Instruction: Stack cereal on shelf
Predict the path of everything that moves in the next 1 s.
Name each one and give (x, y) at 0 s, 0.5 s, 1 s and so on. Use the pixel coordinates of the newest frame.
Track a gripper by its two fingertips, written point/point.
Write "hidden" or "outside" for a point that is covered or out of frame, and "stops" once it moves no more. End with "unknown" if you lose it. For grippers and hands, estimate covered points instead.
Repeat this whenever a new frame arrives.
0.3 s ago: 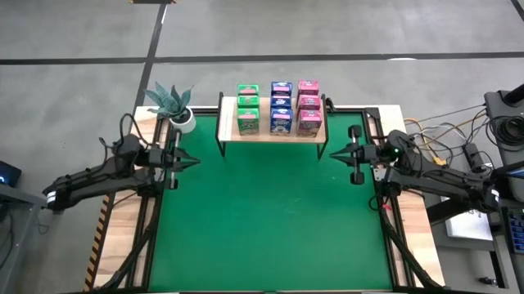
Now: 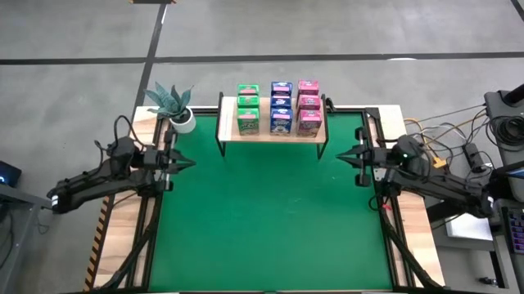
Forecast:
robot's left gripper: (196, 162)/(196, 162) (196, 166)/(196, 166) (206, 171)/(206, 171)

